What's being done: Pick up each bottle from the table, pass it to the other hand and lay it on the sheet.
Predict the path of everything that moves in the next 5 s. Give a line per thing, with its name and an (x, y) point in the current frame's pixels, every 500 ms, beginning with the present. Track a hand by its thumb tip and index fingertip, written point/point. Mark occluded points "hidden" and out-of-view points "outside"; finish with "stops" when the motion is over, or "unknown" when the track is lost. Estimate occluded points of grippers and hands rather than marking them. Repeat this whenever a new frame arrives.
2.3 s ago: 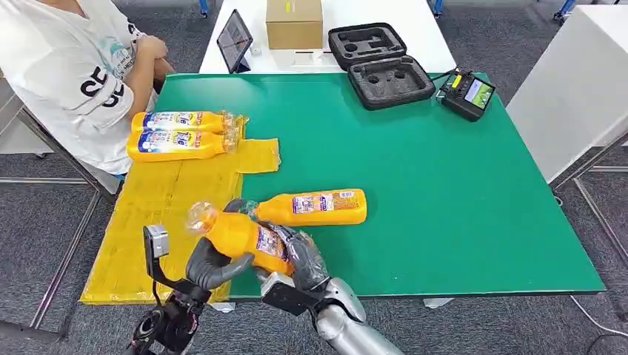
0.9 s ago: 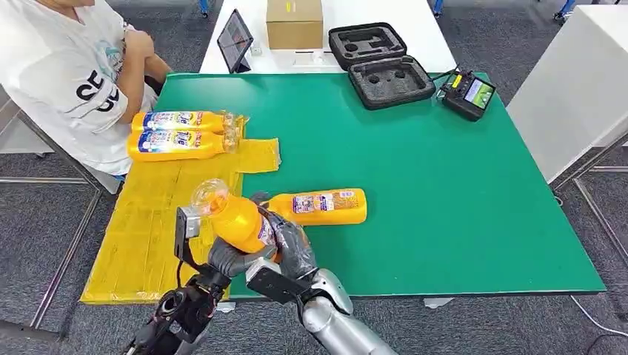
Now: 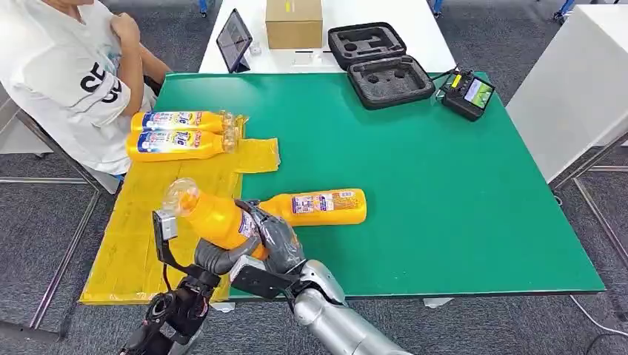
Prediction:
orange detergent bottle: (221, 222) (202, 199) (185, 187) (171, 181) (178, 188) (198, 210) (196, 220) (199, 221) (202, 221) stops
left robot hand: (256, 240)/(241, 204) (240, 214)/(225, 181) (222, 201)/(209, 166) (203, 197)/(195, 157) (202, 208)/(205, 168) (217, 235)/(234, 199) (218, 245)/(233, 203) (222, 244)/(232, 197) (227, 243)/(231, 191) (222, 234)/(228, 186) (201, 212)/(223, 183)
right robot hand: (235, 263)/(239, 203) (219, 275)/(226, 192) (222, 284)/(232, 184) (238, 292)/(249, 179) (247, 297)/(258, 176) (246, 298)/(254, 177) (243, 298)/(251, 179) (242, 299)/(249, 182) (241, 299)/(246, 185) (240, 299)/(244, 188) (240, 297)/(243, 191)
human hand on the left: (122, 16)/(130, 20) (130, 25)/(140, 31) (136, 31)/(145, 38) (139, 36)/(149, 42) (139, 38)/(148, 44) (135, 37)/(145, 43) (134, 42)/(144, 49) (132, 56)/(142, 63) (129, 70)/(141, 77) (125, 78)/(136, 84) (119, 77)/(129, 82)

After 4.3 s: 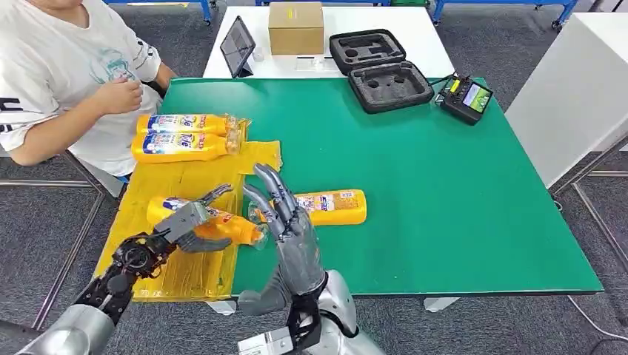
orange detergent bottle: (204, 222) (204, 223) (203, 229) (201, 239) (196, 233) (159, 196) (167, 168) stops
orange detergent bottle: (310, 208) (310, 208) (310, 208) (310, 208) (310, 208) (310, 207) (308, 204) (307, 206) (305, 211) (283, 168) (285, 157)
left robot hand: (230, 242)/(231, 187) (209, 221)/(225, 184) (191, 204)/(203, 166) (175, 193)/(157, 126) (180, 224)/(154, 154) (202, 223)/(154, 157) (211, 220)/(163, 157) (217, 218)/(171, 156) (222, 216)/(182, 154) (196, 217)/(149, 164) (168, 218)/(130, 183)
right robot hand: (240, 299)/(244, 187) (240, 298)/(243, 190) (237, 296)/(243, 190) (231, 292)/(246, 188) (254, 247)/(265, 180) (304, 231)/(316, 170) (325, 221)/(329, 173) (328, 222)/(327, 185) (331, 227)/(329, 192) (312, 204)/(321, 162) (303, 203)/(323, 156)
human hand on the left: (128, 78)/(139, 85) (121, 77)/(132, 83) (113, 86)/(123, 91) (101, 110)/(112, 117) (147, 180)/(149, 202) (126, 171)/(129, 191) (122, 136)/(132, 151) (114, 88)/(120, 94) (154, 102)/(153, 114) outside outside

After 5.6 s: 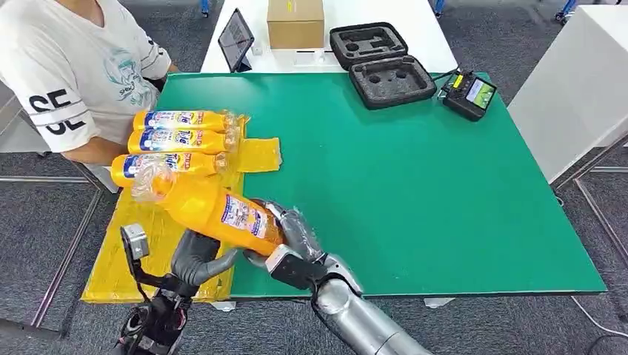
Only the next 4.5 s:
orange detergent bottle: (214, 211) (194, 232) (203, 232) (211, 231) (195, 219) (178, 214) (170, 215) (168, 217) (170, 220) (172, 222)
left robot hand: (238, 251)/(217, 201) (226, 255)/(237, 201) (228, 248)/(233, 208) (231, 243)/(232, 210) (216, 235)/(205, 196) (198, 233)/(187, 191) (187, 238)/(188, 195) (185, 240)/(194, 198) (189, 242)/(203, 199) (191, 243)/(208, 199)
right robot hand: (246, 254)/(255, 201) (233, 275)/(237, 219) (237, 275)/(245, 222) (241, 275)/(246, 221) (238, 260)/(257, 188) (228, 256)/(262, 170) (214, 266)/(253, 173) (202, 274)/(237, 177) (189, 279)/(217, 180) (182, 282)/(205, 182)

